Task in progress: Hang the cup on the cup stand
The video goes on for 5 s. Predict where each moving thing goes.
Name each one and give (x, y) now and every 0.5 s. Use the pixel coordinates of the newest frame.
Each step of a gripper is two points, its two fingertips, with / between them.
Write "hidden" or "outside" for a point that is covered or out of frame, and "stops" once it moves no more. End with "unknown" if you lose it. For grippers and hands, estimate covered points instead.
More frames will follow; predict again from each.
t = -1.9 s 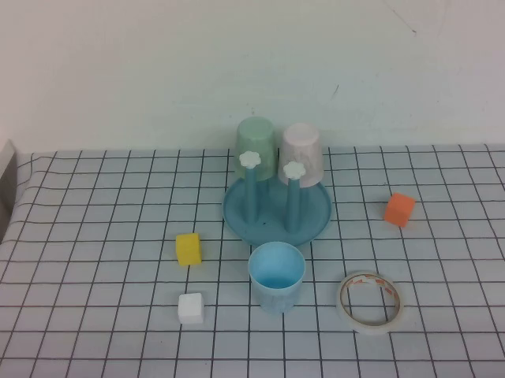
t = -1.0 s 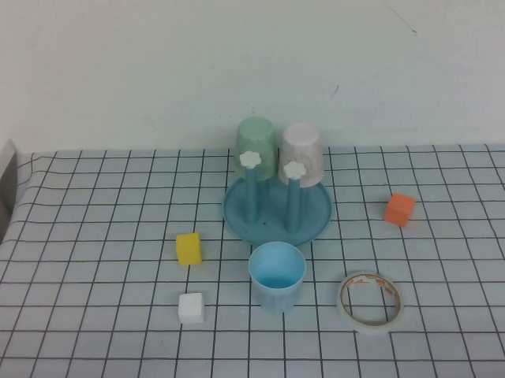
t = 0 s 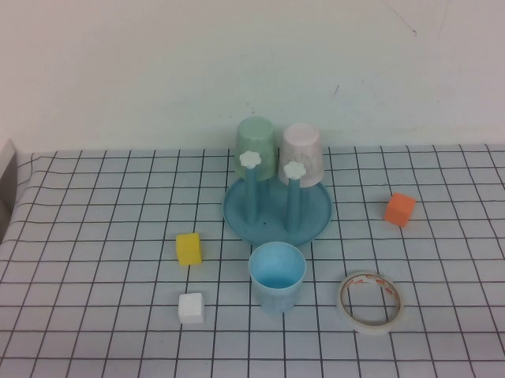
light blue cup: (277, 276) (277, 276) (277, 276) (277, 276) (277, 276) (277, 276) (277, 276) (264, 252) (231, 190) (197, 129) (177, 95)
robot's left gripper: outside outside outside outside (27, 350)/(27, 350) (34, 335)/(34, 335) (38, 339)/(38, 339) (38, 331)/(38, 331) outside outside outside
robot's right gripper: outside outside outside outside (451, 261)/(451, 261) (321, 249)/(328, 247) (282, 255)/(308, 248) (292, 277)/(300, 275) (262, 219)/(264, 219) (194, 93)/(196, 93) (196, 100)/(198, 101)

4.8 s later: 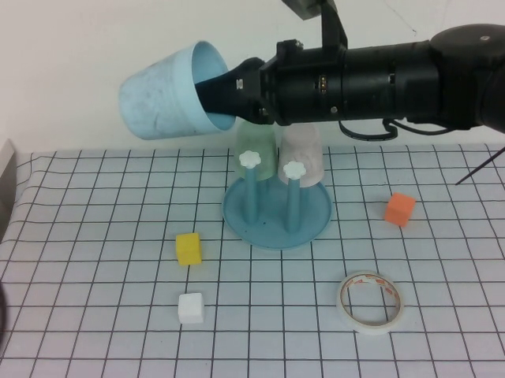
light blue cup: (178, 92) (175, 99) (173, 106) (166, 116) (159, 127) (172, 127) (173, 148) (149, 169) (149, 176) (156, 178) (157, 183)
robot's left gripper: outside outside (48, 149)/(48, 149) (102, 175)/(106, 166) (159, 171)/(143, 130) (141, 162)/(118, 115) (135, 188)/(117, 137) (132, 195)/(111, 143) (143, 190)/(123, 139) (150, 188)/(131, 139) (145, 173)/(138, 133)
robot's right gripper: (194, 94)/(195, 95) (194, 93)/(195, 93) (183, 92)/(184, 92) (186, 108)/(187, 107) (172, 113)/(173, 112) (183, 92)/(185, 90) (176, 129)/(177, 127) (145, 142)/(146, 140) (139, 148)/(139, 145) (142, 150)/(143, 141) (154, 206)/(155, 148)

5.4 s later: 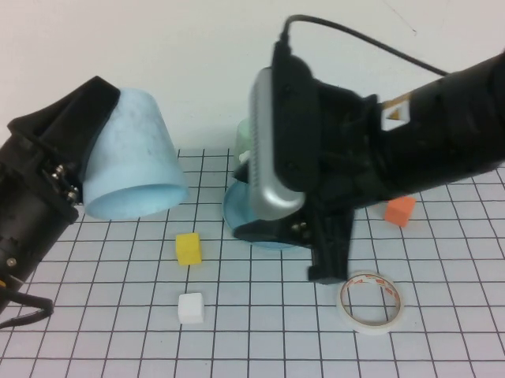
light blue cup: (134, 156) (134, 154) (128, 150) (138, 140) (141, 128) (145, 124) (156, 116) (171, 107) (186, 98) (224, 113) (249, 145)
robot's left gripper: (122, 125)/(112, 91) (121, 123)/(118, 94) (112, 118)/(106, 86) (108, 115)/(100, 83) (106, 109)/(97, 78) (102, 101)/(92, 70) (105, 63)/(139, 60) (100, 45)/(151, 65) (162, 52)/(202, 67) (214, 76)/(246, 88) (240, 111)/(270, 125)
robot's right gripper: (235, 232)/(236, 180) (182, 272)/(182, 270) (135, 213)/(136, 212) (141, 185)/(141, 184) (152, 160)/(153, 159) (198, 226)/(198, 226) (414, 252)/(414, 251) outside outside stops

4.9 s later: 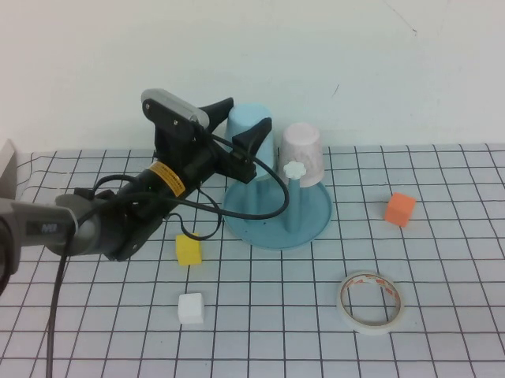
light blue cup: (250, 143) (245, 155) (249, 177) (248, 181) stops
robot's left gripper: (243, 106)/(273, 121) (238, 123)/(268, 135) (235, 93)/(270, 110) outside outside (3, 316)/(3, 316) outside outside outside outside outside

